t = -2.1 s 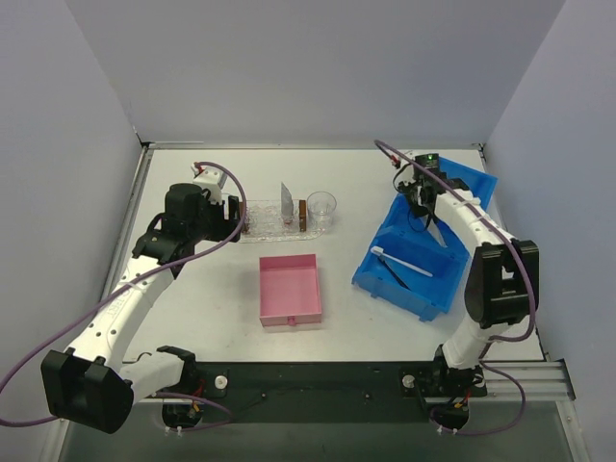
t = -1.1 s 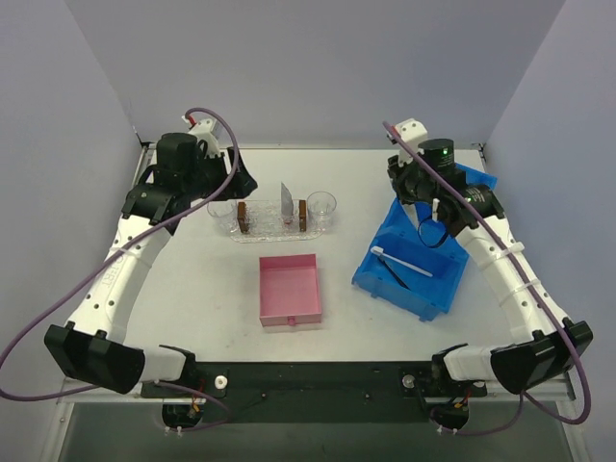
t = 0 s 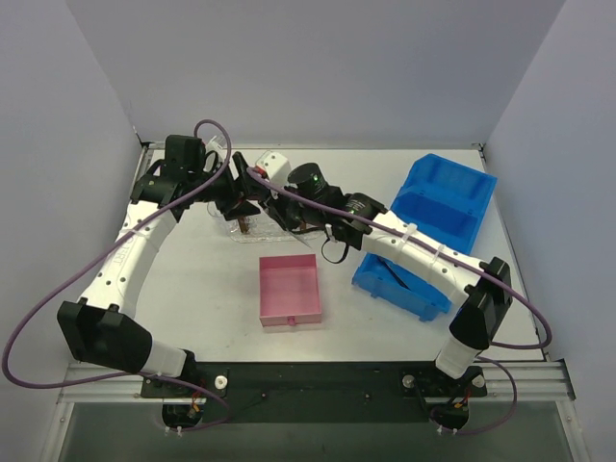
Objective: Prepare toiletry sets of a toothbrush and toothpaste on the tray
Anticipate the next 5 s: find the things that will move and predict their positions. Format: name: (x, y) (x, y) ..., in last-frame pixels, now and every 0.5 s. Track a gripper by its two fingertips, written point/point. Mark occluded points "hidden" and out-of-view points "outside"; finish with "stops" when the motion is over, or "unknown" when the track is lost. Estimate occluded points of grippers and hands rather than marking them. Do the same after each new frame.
white toothpaste tube with dark cap: (292, 229) (276, 220) hidden hidden hidden (282, 193) (284, 176) (280, 172) (276, 168) (287, 172) (298, 184)
robot's left gripper: (259, 210)/(275, 196) (261, 211)/(271, 201) (262, 211)/(269, 203) (258, 212)/(265, 204) (253, 211)/(259, 203) (253, 181)/(257, 177) (252, 169)/(255, 167) (248, 166)/(250, 164) (245, 164)/(246, 162) (236, 172)/(243, 167) (190, 183)/(212, 174)
robot's right gripper: (270, 213)/(275, 208) (268, 214)/(272, 208) (266, 216)/(270, 209) (264, 222)/(275, 206) (296, 199)/(317, 190) (309, 177)/(322, 190) (302, 169)/(309, 182) (300, 165)/(303, 175) (299, 166)/(300, 169) (310, 164)/(311, 166) (312, 170)/(314, 170)

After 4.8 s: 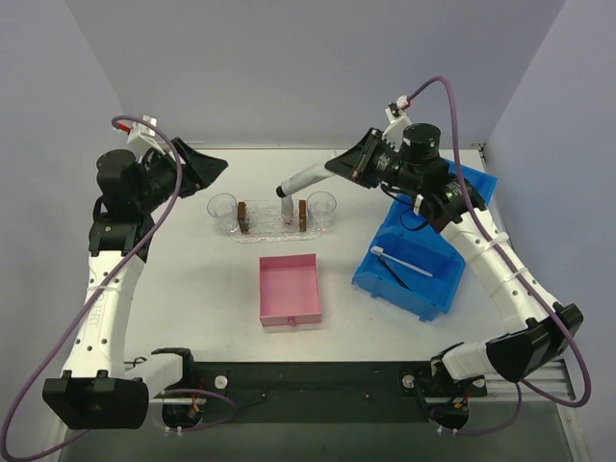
white toothpaste tube with dark cap: (306, 177) (280, 197) (266, 190) stops
robot's left gripper: (208, 168)/(225, 161) (178, 206)/(202, 197) (182, 210)/(207, 203) stops
robot's right gripper: (326, 165)/(328, 166) (286, 185)/(289, 184) (265, 181)/(268, 179) stops

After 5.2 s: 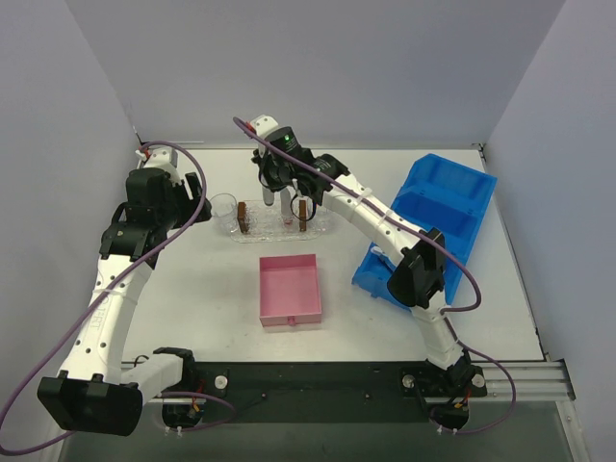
white toothpaste tube with dark cap: (268, 186) (269, 191) (269, 191) (269, 191) (269, 191) (269, 194) (270, 195) (269, 197) (270, 200) stops
robot's right gripper: (265, 178)/(268, 177) (267, 183)/(269, 182) (267, 183)/(269, 182) (267, 184)/(269, 182) (266, 184)/(269, 182) (268, 186)/(270, 184) (269, 185)/(271, 184) (268, 188)/(271, 187) (268, 192)/(270, 190) stops

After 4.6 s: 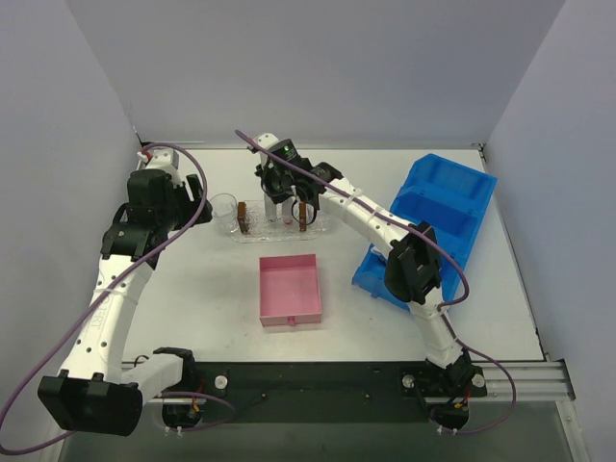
robot's left gripper: (184, 211)/(210, 206) (184, 211)/(210, 206) (184, 212)/(210, 207) (184, 212)/(210, 207) (184, 212)/(210, 207) (209, 218)/(233, 215) (215, 216)/(237, 213) (219, 214)/(241, 210) (220, 217)/(242, 213) (223, 234)/(245, 230) (222, 232)/(243, 227)
robot's right gripper: (268, 193)/(271, 192) (266, 195)/(270, 192) (263, 197)/(272, 191) (258, 194)/(274, 183) (288, 180)/(307, 171) (373, 236)/(392, 233) (373, 255)/(389, 247) (373, 252)/(385, 243) (374, 259)/(389, 249) (375, 273)/(389, 262) (372, 278)/(385, 267)

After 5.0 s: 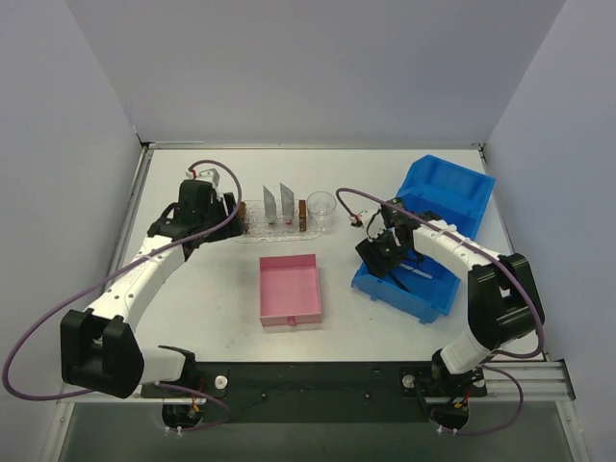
robot's left gripper: (221, 231)/(243, 227) (220, 230)/(241, 226) (222, 231)/(243, 226) (221, 227)/(242, 221) (199, 230)/(218, 218) (194, 231)/(212, 218) (193, 230)/(211, 217) (191, 234)/(209, 222) (193, 233)/(212, 223) stops
robot's right gripper: (372, 277)/(385, 267) (376, 268)/(379, 266) (389, 247)/(391, 245) (387, 264)/(397, 259) (380, 274)/(392, 267) (378, 272)/(388, 267) (382, 275)/(390, 270) (385, 274)/(387, 272) (393, 263)/(396, 262) (388, 263)/(394, 259) (382, 266)/(392, 260)

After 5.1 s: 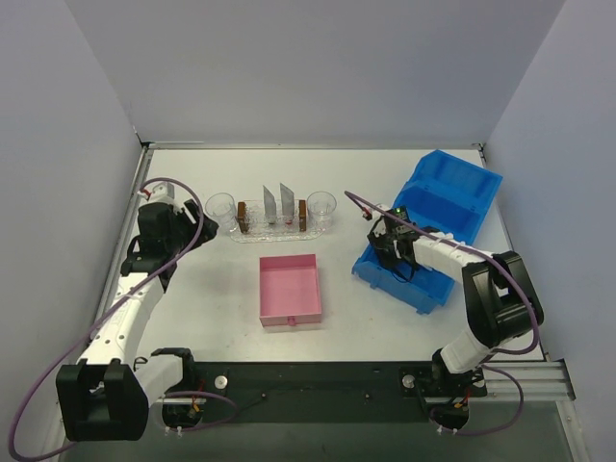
black toothbrush: (397, 265) (394, 262) (399, 255) (407, 248) (390, 224) (319, 195) (301, 178) (296, 176) (291, 184) (286, 209) (295, 225)
robot's left gripper: (197, 233)/(216, 224) (198, 225)/(217, 216) (199, 224)/(217, 215) (207, 206)/(227, 201) (237, 178)/(256, 181) (273, 171)/(286, 177) (285, 184)/(296, 187) (302, 182)/(306, 184) (299, 188)/(300, 188) (292, 221)/(293, 222) (296, 233)/(296, 234)
robot's right gripper: (382, 263)/(389, 259) (383, 260)/(386, 258) (390, 245)/(393, 244) (397, 217)/(400, 216) (379, 189)/(382, 188) (312, 165)/(315, 163) (298, 146)/(301, 145) (292, 146)/(295, 145) (290, 149)/(301, 145) (313, 159)/(322, 159) (302, 191)/(311, 191)

